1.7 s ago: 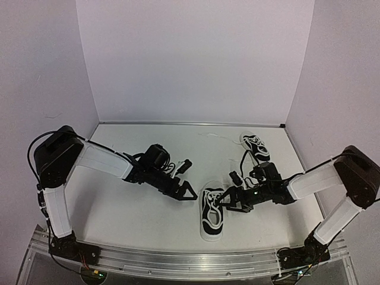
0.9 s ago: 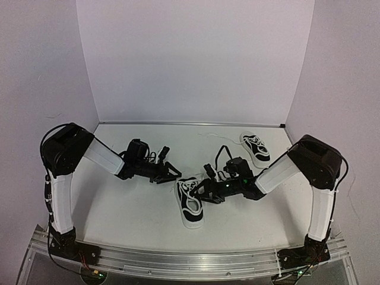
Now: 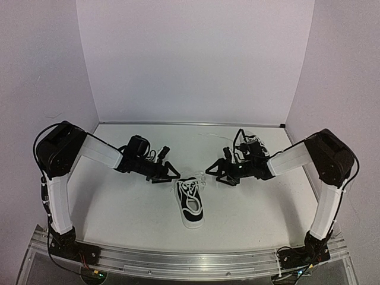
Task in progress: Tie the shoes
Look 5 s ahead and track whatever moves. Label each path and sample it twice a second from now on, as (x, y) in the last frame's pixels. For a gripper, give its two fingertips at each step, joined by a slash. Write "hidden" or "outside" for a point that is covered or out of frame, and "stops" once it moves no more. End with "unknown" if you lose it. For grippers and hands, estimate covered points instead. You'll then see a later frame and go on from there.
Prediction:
white shoelace: (192, 184) (192, 184) (191, 179) (188, 172) (182, 177) (177, 185) (175, 188) (175, 188) (174, 188) (171, 190) (171, 192)
left gripper: (180, 177)/(180, 175) (180, 176)/(180, 174) (179, 175)/(179, 173) (175, 164)/(175, 162) (167, 164)/(167, 162) (158, 169)/(157, 167) (161, 174)/(162, 172) (170, 179)/(173, 177) (164, 180)/(166, 178) (151, 181)/(152, 180) (147, 187)/(148, 186)
right gripper: (205, 173)/(205, 171) (199, 176)/(199, 174) (196, 161)/(196, 159) (186, 147)/(186, 146) (184, 154)/(184, 152) (186, 166)/(185, 164) (189, 181)/(188, 178) (192, 196)/(190, 193) (189, 200)/(188, 197) (183, 179)/(181, 176) (179, 172)/(177, 169)

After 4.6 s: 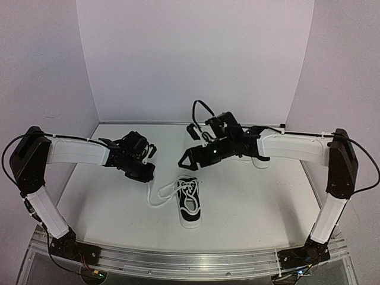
white shoelace: (171, 191) (171, 192) (171, 193) (171, 193) (174, 188) (183, 175) (182, 171) (172, 177) (166, 181) stops
left gripper: (148, 182)/(149, 181) (147, 188)/(148, 188) (147, 191)/(148, 191) (147, 190)/(148, 190) (150, 181)/(151, 181) (150, 156)/(150, 154) (149, 144)/(149, 142) (146, 149)/(146, 147) (143, 163)/(143, 161) (140, 169)/(140, 167) (134, 170)/(134, 168)
right gripper: (180, 167)/(178, 163) (178, 174)/(176, 170) (179, 177)/(177, 173) (184, 177)/(182, 173) (192, 172)/(190, 170) (217, 142)/(216, 140) (208, 132)/(208, 130) (161, 152)/(161, 151) (153, 152)/(153, 151) (140, 159)/(140, 158) (148, 153)/(148, 152)

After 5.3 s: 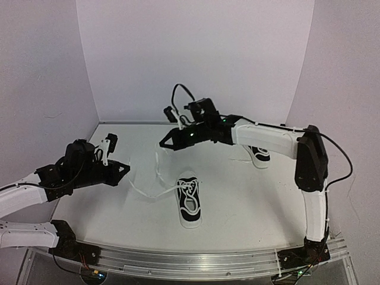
white shoelace: (166, 183) (168, 179) (166, 179) (165, 184) (164, 191) (168, 194) (166, 193) (162, 193) (161, 192) stops
left gripper: (130, 169)/(130, 167) (131, 156)/(131, 155) (132, 151)/(133, 149) (132, 160)/(132, 158) (136, 171)/(136, 169) (147, 183)/(147, 181) (144, 177)/(144, 175) (133, 173)/(133, 171) (128, 173)/(128, 171) stops
right gripper: (160, 145)/(160, 144) (157, 146)/(157, 144) (158, 152)/(158, 150) (153, 161)/(152, 158) (145, 177)/(144, 174) (168, 165)/(167, 161) (167, 181)/(166, 178) (170, 193)/(167, 189) (170, 197)/(166, 191) (171, 197)/(166, 192) (172, 194)/(168, 190)

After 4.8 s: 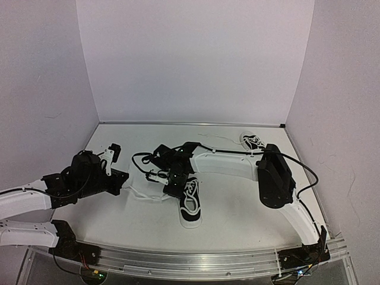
white shoelace: (161, 192) (160, 187) (165, 185) (169, 184) (171, 184) (180, 184) (184, 185) (185, 188) (187, 189) stops
left gripper: (129, 176)/(129, 174) (126, 166)/(126, 165) (133, 164)/(133, 162) (134, 160)/(134, 158) (135, 158)/(135, 157) (165, 157)/(165, 155) (186, 167)/(186, 165) (184, 184)/(186, 180) (189, 183)/(189, 181) (191, 179)/(191, 177) (192, 178)/(192, 175)
right gripper: (171, 198)/(166, 193) (172, 189)/(170, 186) (180, 182)/(178, 180) (182, 171)/(181, 169) (184, 173)/(182, 171) (187, 171)/(186, 170) (187, 170)/(186, 168) (192, 168)/(191, 166) (190, 170)/(189, 168) (196, 166)/(195, 164) (195, 168)/(194, 166)

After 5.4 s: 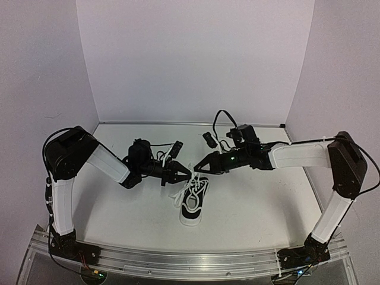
white shoelace: (189, 188) (189, 188) (189, 189) (190, 189) (191, 189) (193, 187) (194, 187) (194, 178) (196, 182) (197, 186) (198, 187)
left gripper: (192, 176)/(192, 174) (190, 176)/(189, 172) (167, 184)/(165, 175) (170, 197)/(169, 188) (175, 197)/(175, 194) (179, 193)/(179, 191) (180, 189)/(180, 188) (153, 161)/(153, 159) (136, 160)/(136, 158) (118, 174)/(118, 172) (119, 180)/(120, 178)
right gripper: (194, 170)/(194, 169) (196, 175)/(196, 173) (199, 174)/(199, 172) (201, 176)/(201, 174) (206, 181)/(206, 179) (207, 194)/(207, 192) (207, 196)/(207, 194) (233, 165)/(233, 163) (266, 189)/(266, 186) (278, 201)/(278, 199) (290, 199)/(290, 197)

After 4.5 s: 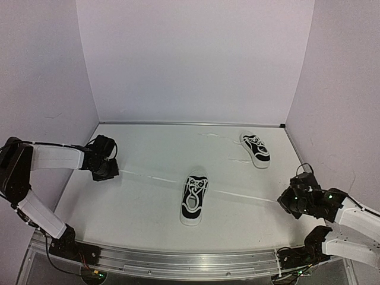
left gripper: (118, 174)/(118, 172) (119, 180)/(120, 178) (123, 179)/(124, 177) (125, 175)/(125, 168) (136, 178)/(140, 170) (150, 182)/(158, 176) (159, 185)/(167, 181) (165, 186)/(170, 185) (168, 187)/(171, 186) (170, 189)/(172, 187) (172, 191)/(173, 189)
right gripper: (278, 201)/(278, 199) (290, 199)/(290, 197) (277, 196)/(277, 194) (264, 189)/(262, 183) (245, 174)/(243, 169) (224, 158)/(223, 154) (216, 154)/(215, 151) (216, 159)/(216, 157) stops

